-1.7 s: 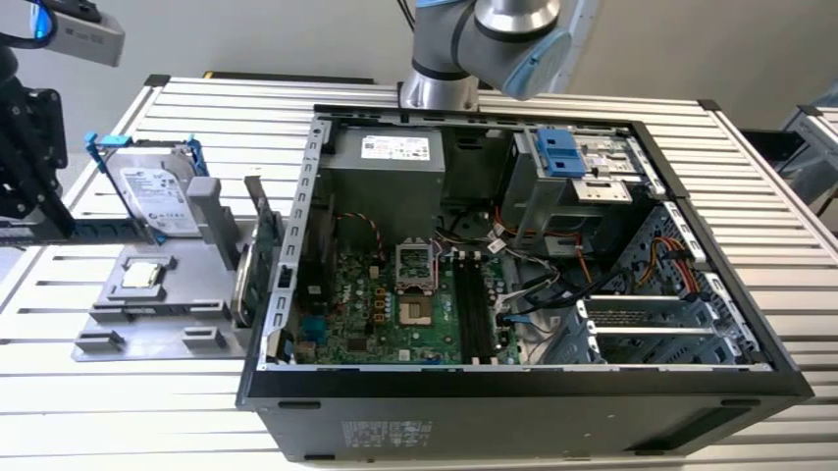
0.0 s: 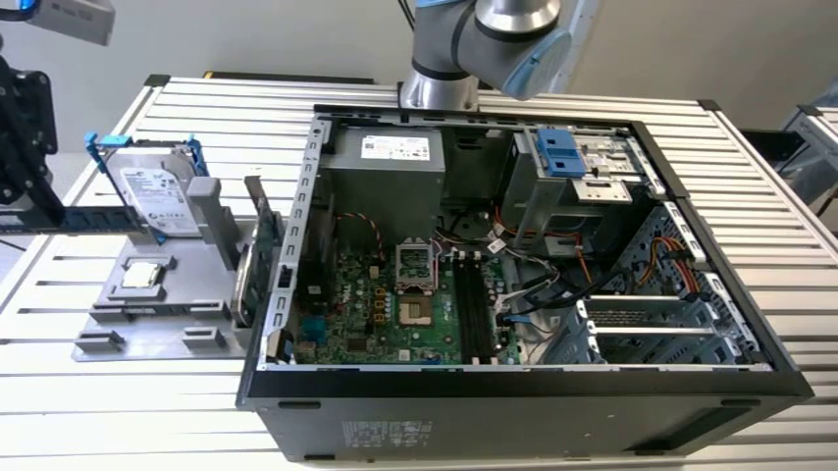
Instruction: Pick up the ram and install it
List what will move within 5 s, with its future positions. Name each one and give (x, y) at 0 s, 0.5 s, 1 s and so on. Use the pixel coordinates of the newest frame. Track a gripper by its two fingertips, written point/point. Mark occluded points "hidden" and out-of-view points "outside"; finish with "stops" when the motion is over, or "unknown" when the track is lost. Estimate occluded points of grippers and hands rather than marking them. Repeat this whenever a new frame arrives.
RAM stick: (41, 220) (41, 220) (41, 220) (42, 220) (44, 220) (50, 221) (56, 221) (61, 221) (67, 221) (77, 221) (88, 221)
gripper: (50, 219)/(50, 219) (49, 219)/(49, 219) (48, 220)/(48, 220) (49, 220)/(49, 220) (53, 220)/(53, 220) (58, 220)/(58, 220) (63, 220)/(63, 220) (68, 220)/(68, 220) (73, 220)/(73, 220) (79, 220)/(79, 220) (92, 220)/(92, 220)

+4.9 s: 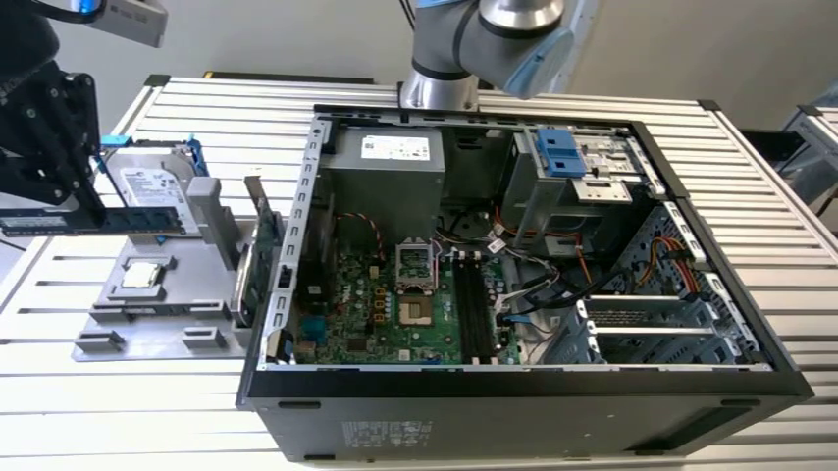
RAM stick: (86, 221) (95, 221) (103, 221) (111, 221) (120, 221) (130, 221) (139, 221) (147, 221) (156, 221) (165, 221) (173, 221)
gripper: (90, 220)/(90, 220) (98, 220)/(98, 220) (107, 221)/(107, 221) (114, 221)/(114, 221) (123, 221)/(123, 221) (133, 221)/(133, 221) (141, 220)/(141, 220) (150, 220)/(150, 220) (159, 220)/(159, 220) (168, 220)/(168, 220) (176, 220)/(176, 220)

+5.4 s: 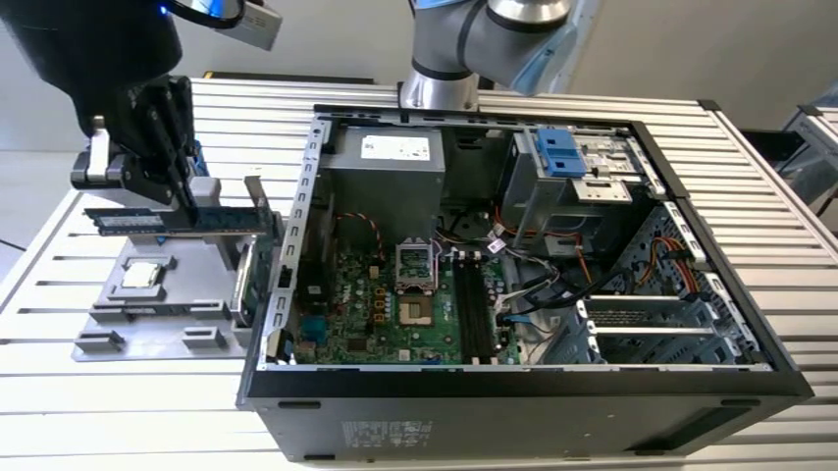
RAM stick: (179, 221) (189, 221) (198, 221) (207, 221) (216, 221) (224, 221) (234, 221) (244, 221) (253, 221) (263, 221) (273, 221)
gripper: (183, 220)/(183, 220) (192, 220)/(192, 220) (202, 220)/(202, 220) (211, 220)/(211, 220) (221, 220)/(221, 220) (230, 220)/(230, 220) (239, 220)/(239, 220) (249, 220)/(249, 220) (259, 221)/(259, 221) (268, 221)/(268, 221) (278, 221)/(278, 221)

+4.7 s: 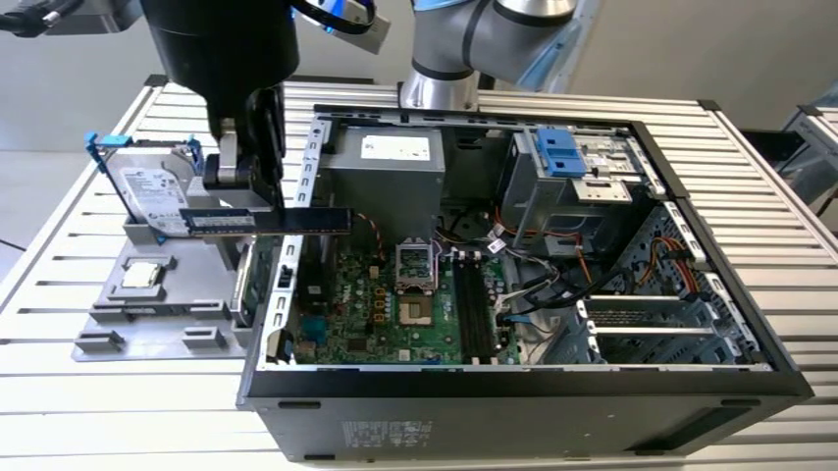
RAM stick: (267, 221) (277, 221) (288, 221) (298, 221) (307, 221) (316, 221) (325, 221) (336, 221) (347, 221) (356, 221) (366, 222)
gripper: (272, 221)/(272, 221) (282, 221)/(282, 221) (292, 221)/(292, 221) (302, 221)/(302, 221) (311, 221)/(311, 221) (320, 221)/(320, 221) (329, 221)/(329, 221) (340, 221)/(340, 221) (350, 222)/(350, 222) (359, 222)/(359, 222) (368, 222)/(368, 222)

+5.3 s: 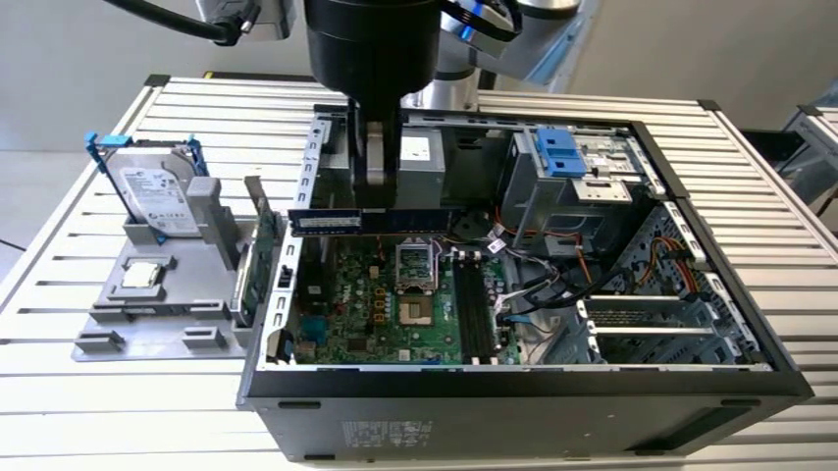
RAM stick: (372, 222) (382, 222) (391, 222) (401, 222) (410, 222) (420, 222) (429, 222) (439, 222) (447, 222) (455, 222) (462, 222)
gripper: (374, 222)/(374, 222) (384, 222)/(384, 222) (394, 222)/(394, 222) (403, 222)/(403, 222) (412, 222)/(412, 222) (422, 223)/(422, 223) (432, 223)/(432, 223) (440, 223)/(440, 223) (448, 223)/(448, 223) (456, 223)/(456, 223) (463, 223)/(463, 223)

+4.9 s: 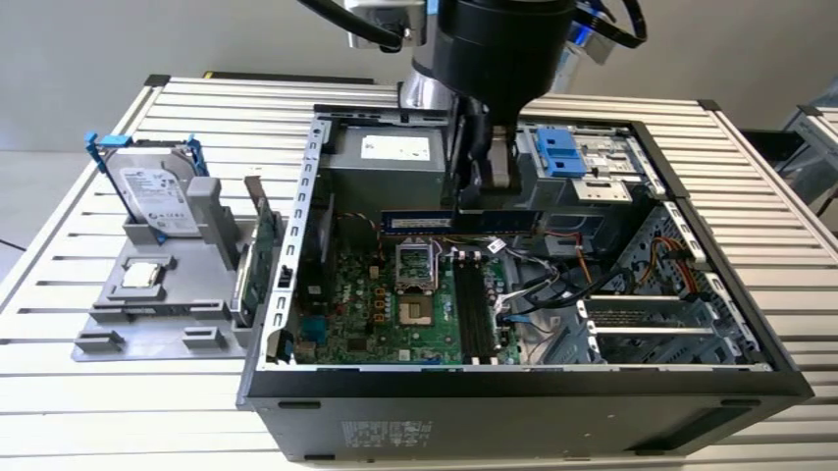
RAM stick: (461, 222) (467, 222) (469, 222) (474, 222) (484, 222) (494, 222) (504, 222) stops
gripper: (462, 223)/(462, 223) (468, 223)/(468, 223) (468, 223)/(468, 223) (474, 223)/(474, 223) (484, 223)/(484, 223) (493, 223)/(493, 223) (501, 223)/(501, 223) stops

